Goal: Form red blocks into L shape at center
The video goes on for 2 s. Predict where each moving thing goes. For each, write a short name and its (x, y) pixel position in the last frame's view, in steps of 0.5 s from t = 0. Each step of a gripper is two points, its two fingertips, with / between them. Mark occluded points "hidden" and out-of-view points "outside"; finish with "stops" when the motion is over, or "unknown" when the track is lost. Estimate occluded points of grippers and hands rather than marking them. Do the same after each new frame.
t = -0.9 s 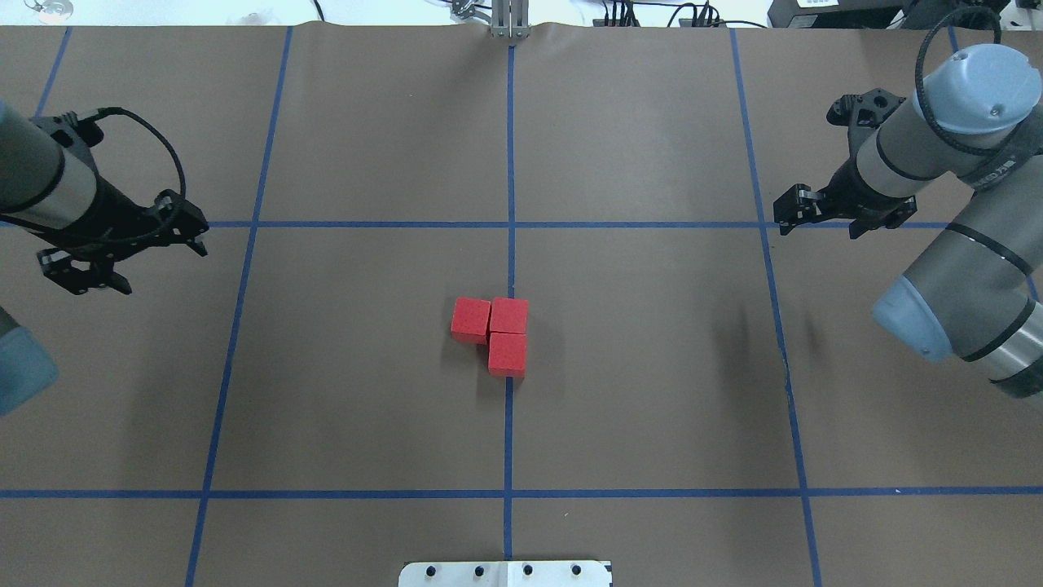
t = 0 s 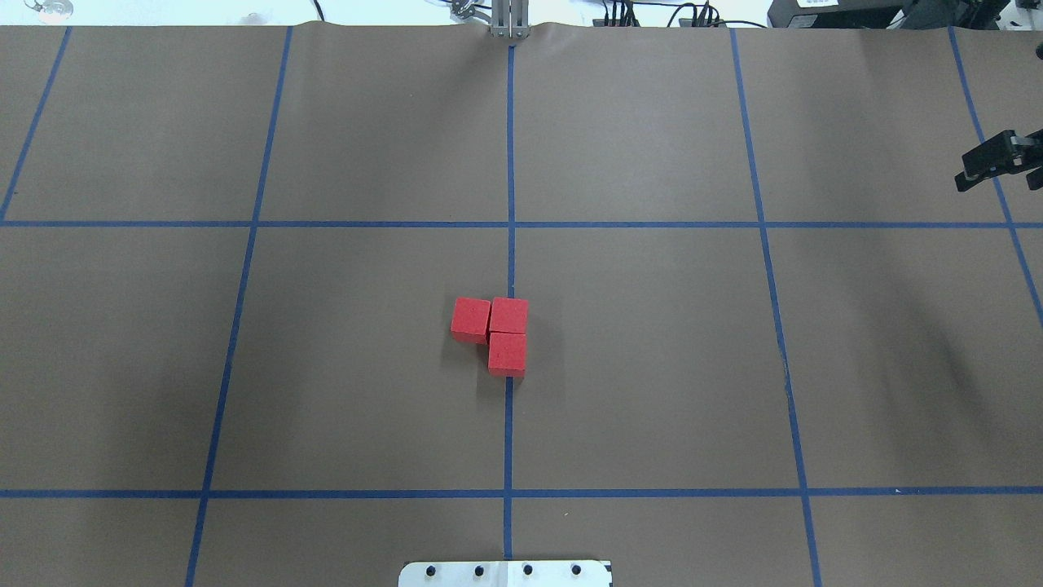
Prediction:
robot's right gripper: (962, 185)/(1028, 183) (1004, 185)/outside (1031, 193)/outside stops

